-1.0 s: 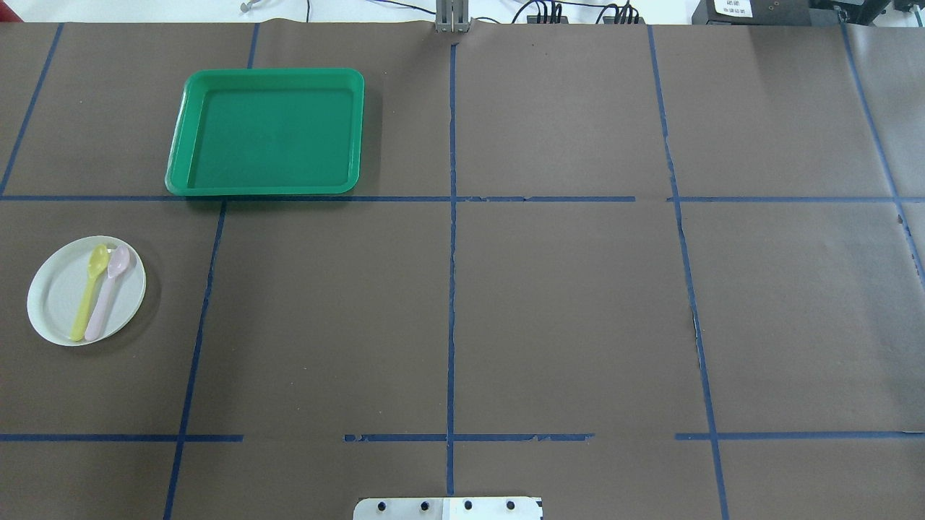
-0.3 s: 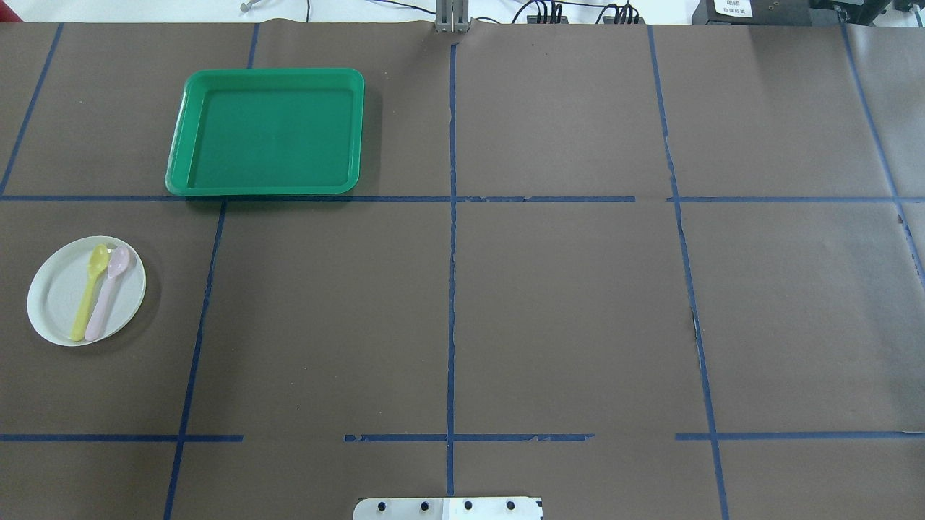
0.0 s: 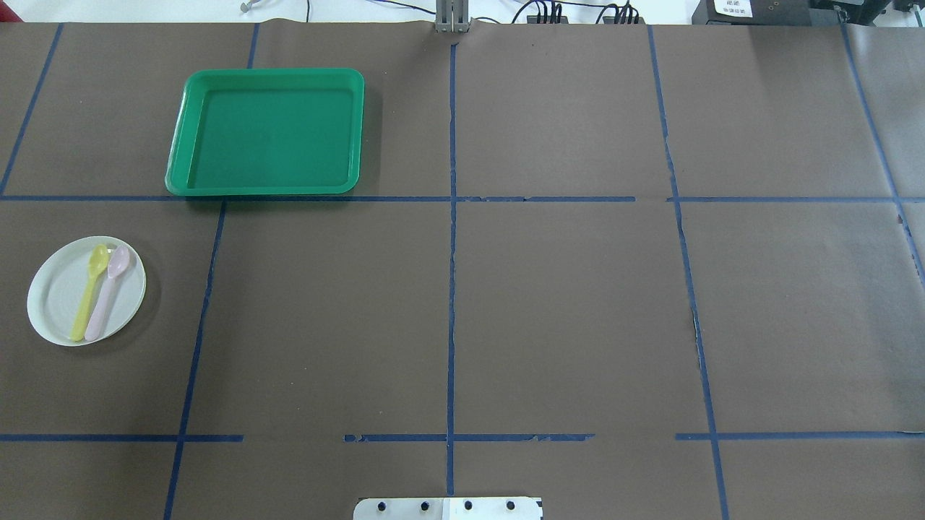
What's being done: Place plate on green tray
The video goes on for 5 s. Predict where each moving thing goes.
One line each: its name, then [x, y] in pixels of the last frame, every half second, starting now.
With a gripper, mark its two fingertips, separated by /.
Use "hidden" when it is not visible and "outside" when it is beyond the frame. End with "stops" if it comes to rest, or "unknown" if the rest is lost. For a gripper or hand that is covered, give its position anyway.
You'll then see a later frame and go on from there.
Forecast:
white plate: [87, 290] [87, 290] [87, 290] [88, 290] [92, 294] [98, 298] [170, 190] [251, 107] [273, 108] [274, 117] [275, 123]
yellow plastic spoon: [90, 289] [90, 289] [90, 289] [91, 289] [96, 292] [103, 297] [173, 189] [252, 104] [272, 106] [266, 116] [263, 123]
pink plastic spoon: [108, 290] [108, 290] [108, 290] [109, 290] [115, 295] [121, 302] [193, 190] [272, 105] [289, 107] [285, 117] [282, 123]
black robot gripper: outside outside [45, 289]/[39, 293] [45, 293]/[40, 296] [46, 294]/[42, 297] [47, 292]/[43, 296] [117, 192]/[112, 196] [201, 115]/[197, 119] [219, 112]/[207, 120] [197, 107]/[162, 123] [184, 104]/[134, 126]

